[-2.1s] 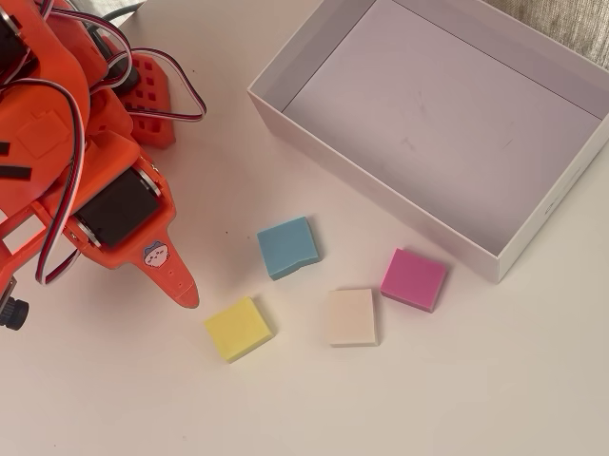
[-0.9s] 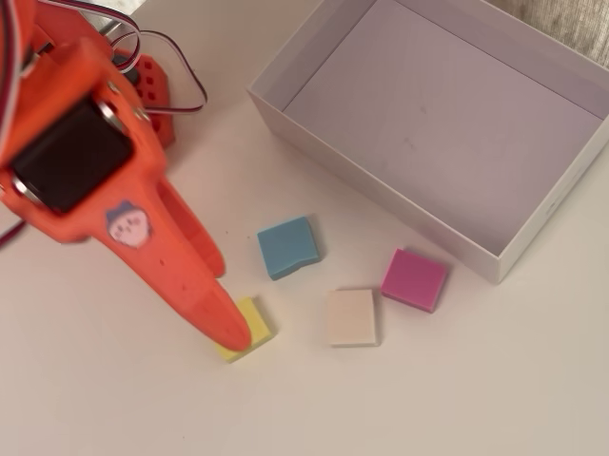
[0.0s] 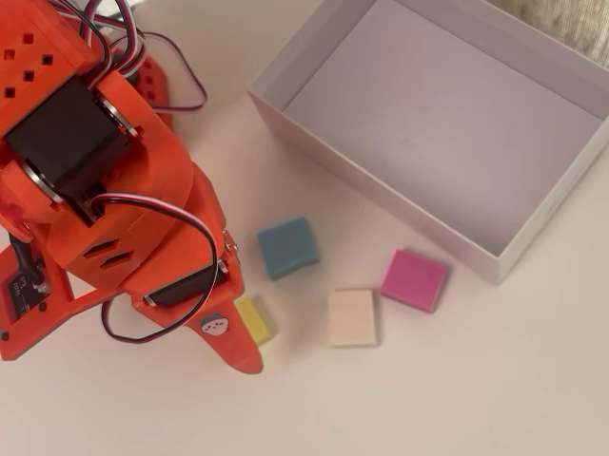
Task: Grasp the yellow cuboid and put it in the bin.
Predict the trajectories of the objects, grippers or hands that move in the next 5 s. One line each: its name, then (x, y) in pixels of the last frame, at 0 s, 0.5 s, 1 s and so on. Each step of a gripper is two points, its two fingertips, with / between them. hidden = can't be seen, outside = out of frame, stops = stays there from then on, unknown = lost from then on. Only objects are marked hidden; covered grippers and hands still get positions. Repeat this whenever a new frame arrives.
yellow cuboid: (239, 330) (239, 330) (238, 330) (250, 349) (308, 336) (386, 83) (388, 108) (410, 135) (407, 145) stops
orange robot gripper: (256, 371)/(216, 293) (255, 387)/(219, 303) (253, 376)/(222, 307) (264, 371)/(238, 331) (331, 346)/(294, 329) (408, 63)/(361, 92) (408, 92)/(365, 119) (478, 64)/(367, 124) (411, 140)/(316, 196) (302, 270)/(255, 284) (218, 355)/(207, 340)

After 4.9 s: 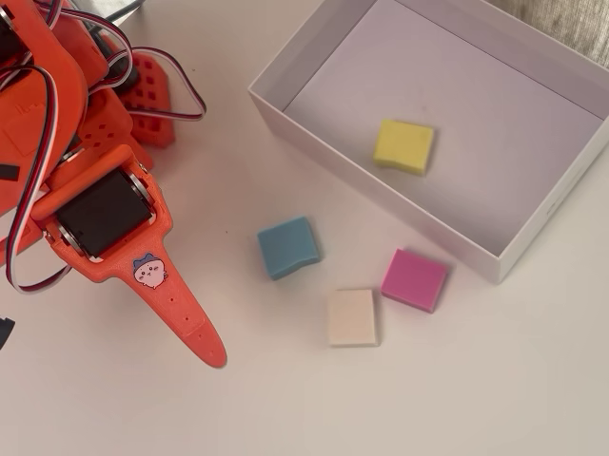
orange robot gripper: (222, 365)/(210, 348) (207, 330)/(199, 318) stops

